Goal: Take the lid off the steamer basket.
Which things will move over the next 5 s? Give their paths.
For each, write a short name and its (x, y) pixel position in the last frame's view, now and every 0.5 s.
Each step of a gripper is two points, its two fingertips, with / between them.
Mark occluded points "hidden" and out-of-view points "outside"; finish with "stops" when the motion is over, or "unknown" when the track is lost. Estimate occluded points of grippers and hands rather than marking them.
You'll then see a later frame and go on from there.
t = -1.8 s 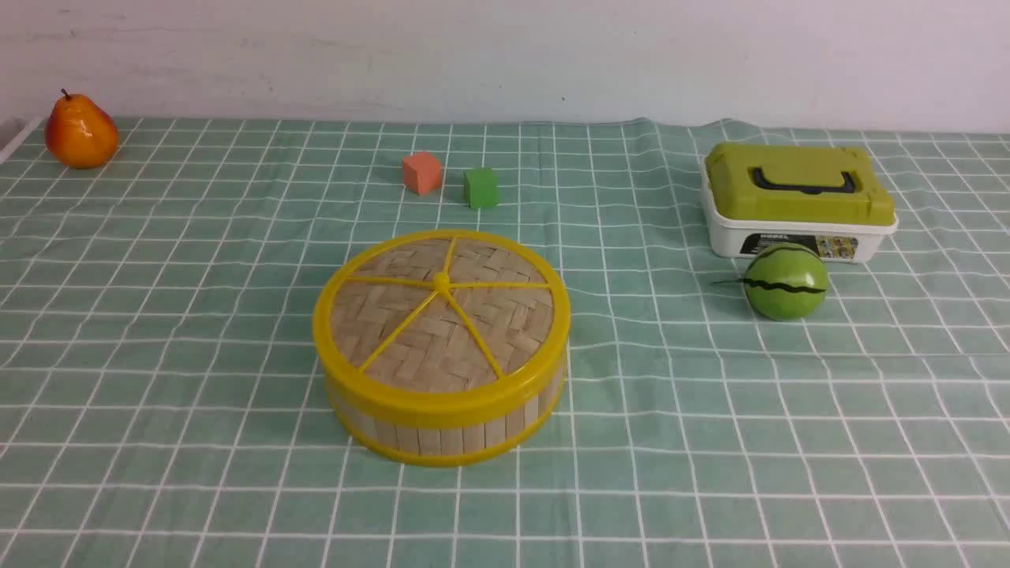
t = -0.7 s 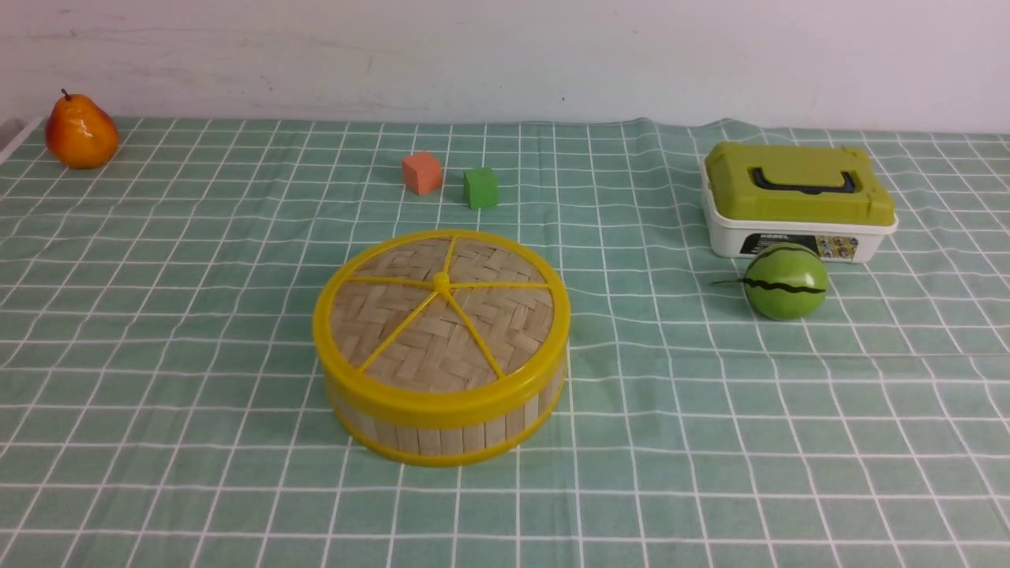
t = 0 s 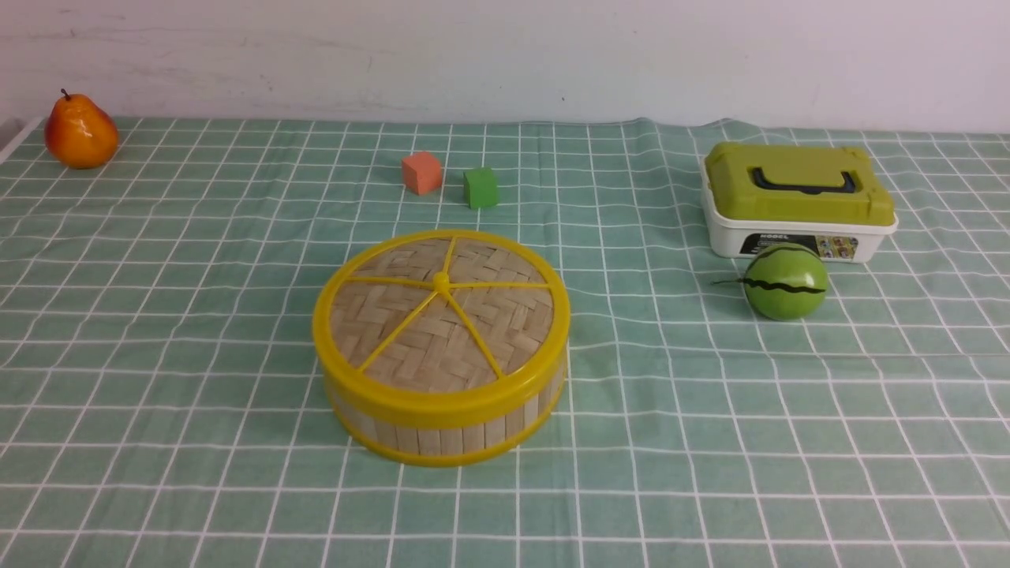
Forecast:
yellow-rimmed woven steamer lid: (442, 320) (442, 320) (442, 320) (442, 320) (442, 320) (442, 320) (442, 320) (442, 320) (442, 320) (442, 320) (446, 208)
robot's left gripper: outside outside outside (202, 390)/(202, 390) (388, 305)/(388, 305) (442, 262)/(443, 263) (410, 272)/(445, 275) (432, 278)/(469, 277) (421, 281)/(458, 282) (429, 289)/(448, 290) (444, 193)/(459, 194)

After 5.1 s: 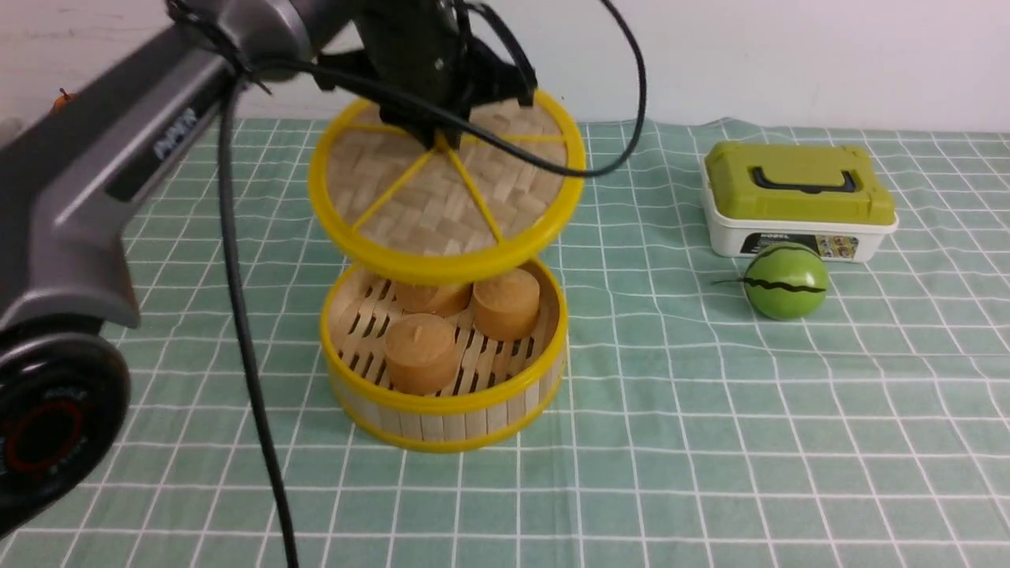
yellow-rimmed woven steamer lid: (447, 180) (211, 246) (196, 327) (193, 364) stops
robot's left gripper: (431, 126)/(447, 127) (206, 195)/(223, 196) (138, 310)/(154, 309) (173, 319)/(198, 314) (149, 294)/(176, 291) (105, 160)/(105, 160) (40, 495)/(40, 495) outside outside outside outside

